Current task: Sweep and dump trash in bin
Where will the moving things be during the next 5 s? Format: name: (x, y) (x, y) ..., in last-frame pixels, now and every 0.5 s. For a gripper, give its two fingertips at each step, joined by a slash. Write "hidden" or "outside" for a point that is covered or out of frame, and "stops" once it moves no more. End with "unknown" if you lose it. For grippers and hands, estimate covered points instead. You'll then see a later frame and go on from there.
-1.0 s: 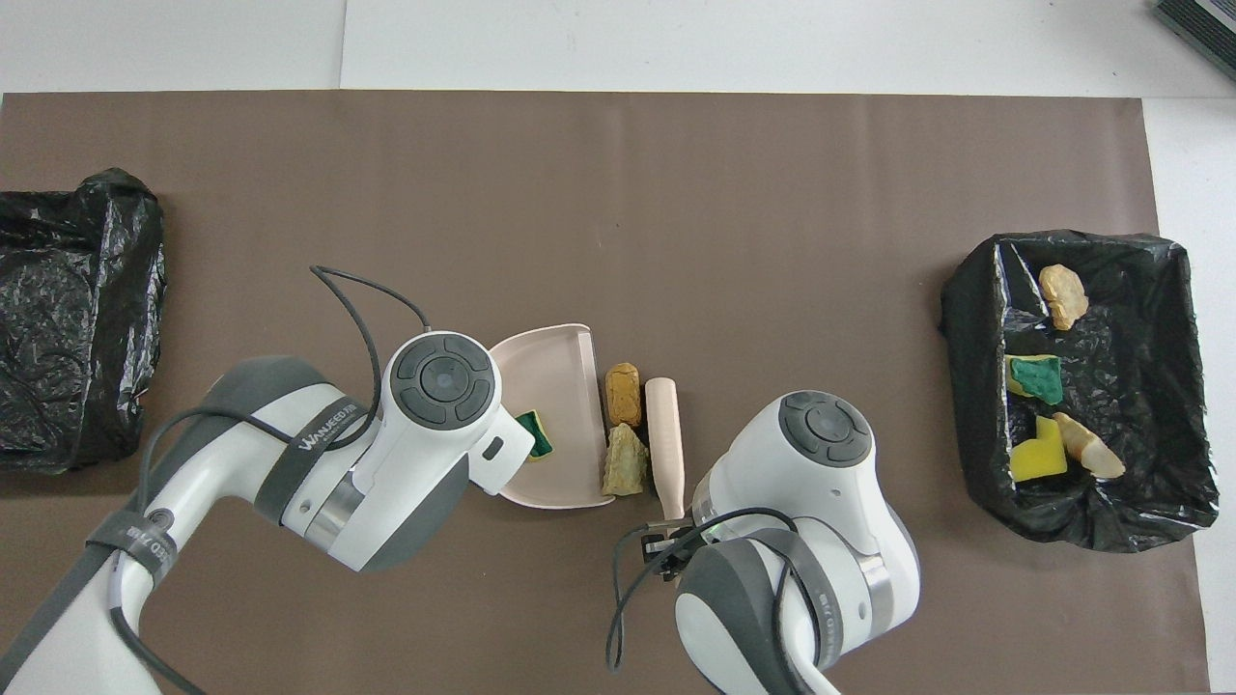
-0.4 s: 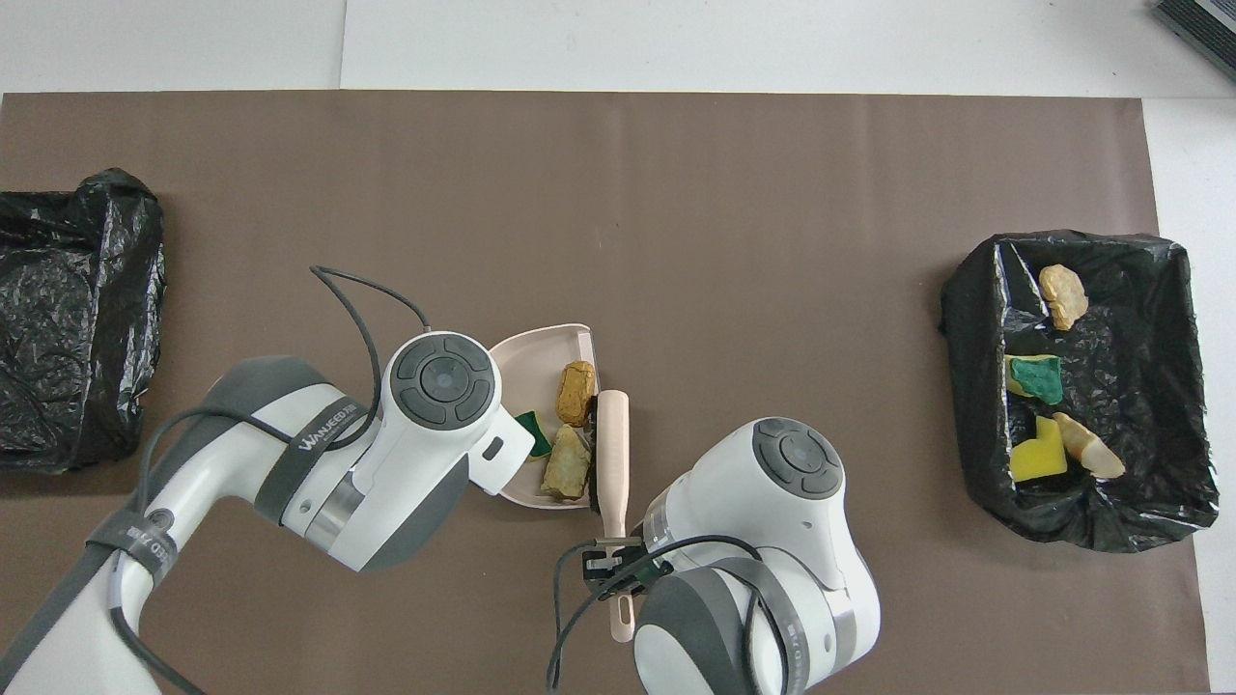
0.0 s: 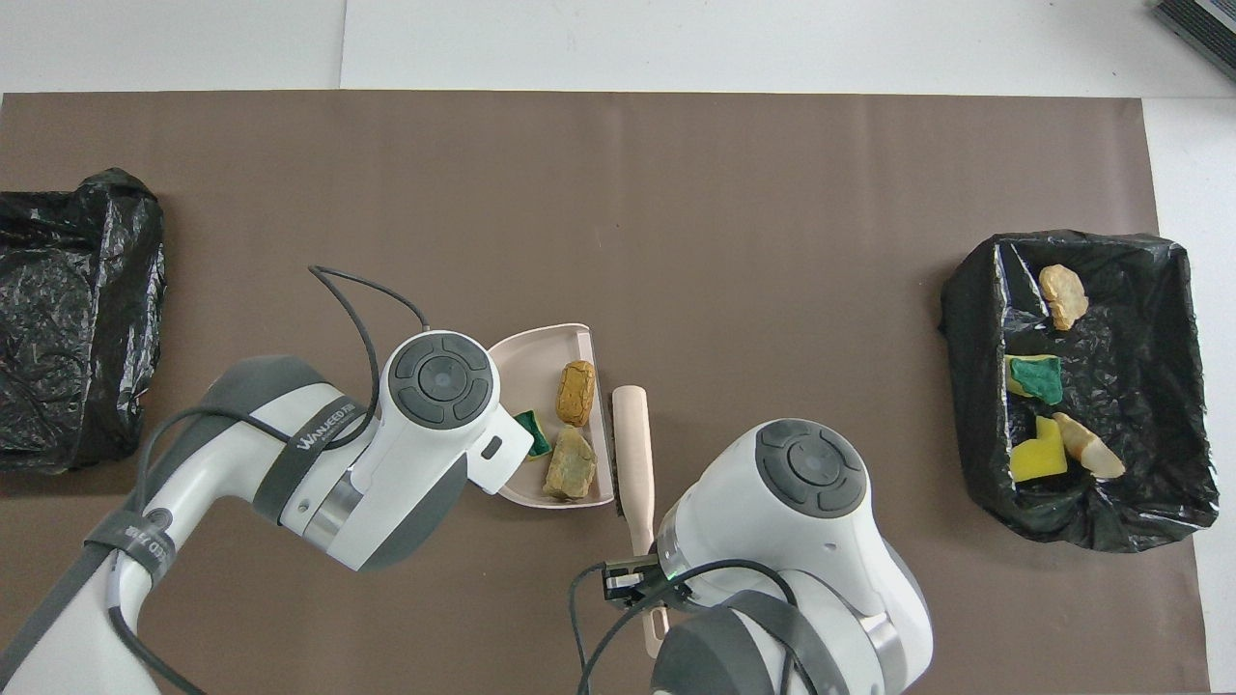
pale pink dustpan: (531, 419) (516, 405) (409, 344) (186, 312) (8, 286) hidden hidden hidden (2, 210) (89, 239) (309, 247)
beige hand brush: (641, 500) (705, 550) (642, 581) stops
golden brown bread roll: (575, 392) (566, 382) (465, 317) (223, 280) (21, 253) hidden hidden (10, 315) stops
pale bread chunk: (570, 463) (554, 454) (451, 395) (225, 365) (27, 342) hidden hidden (19, 413) stops
green and yellow sponge piece: (529, 434) (510, 419) (407, 358) (172, 333) hidden hidden hidden hidden hidden hidden hidden
robot's left gripper: (435, 439)/(431, 413) (418, 413)/(418, 388) (308, 360)/(307, 333) (40, 349)/(35, 319) outside outside outside outside outside outside (206, 270)/(199, 242)
robot's right gripper: (663, 599)/(640, 602) (718, 652)/(695, 652) (655, 676)/(633, 676) (643, 680)/(622, 680) (651, 671)/(628, 670) (657, 665)/(627, 666) (653, 662)/(620, 663) (670, 660)/(600, 663) (674, 623)/(597, 622) (748, 558)/(663, 550) (957, 447)/(861, 435)

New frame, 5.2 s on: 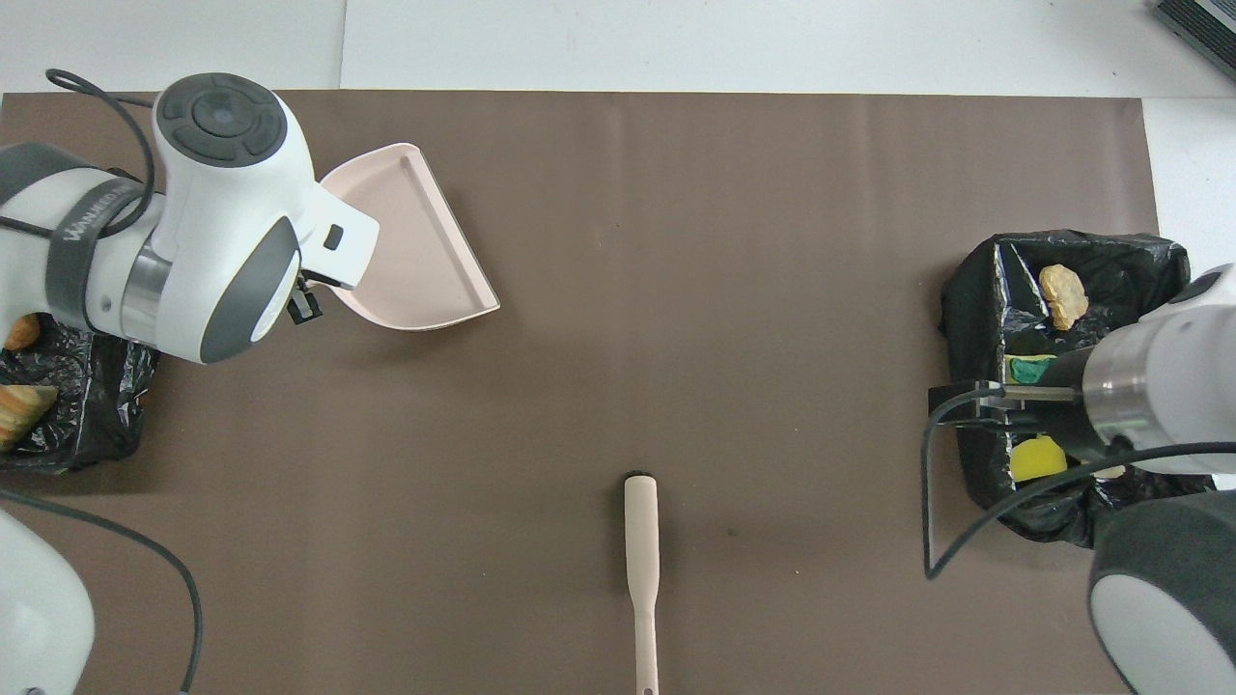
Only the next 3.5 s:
pale pink dustpan: (392, 247) (547, 282) (600, 278) (626, 290) stops
robot's left gripper: (296, 294)/(283, 270) (488, 347)/(465, 335) (600, 343)/(575, 340) (637, 348)/(612, 348) (613, 311)/(540, 316) (369, 324)/(276, 318) (178, 385)/(58, 365) (146, 347)/(22, 326)
robot's right gripper: (1049, 416)/(948, 408) (1215, 362)/(1106, 366) (1211, 396)/(1104, 394) (1234, 403)/(1123, 402) outside/(1128, 388) stops

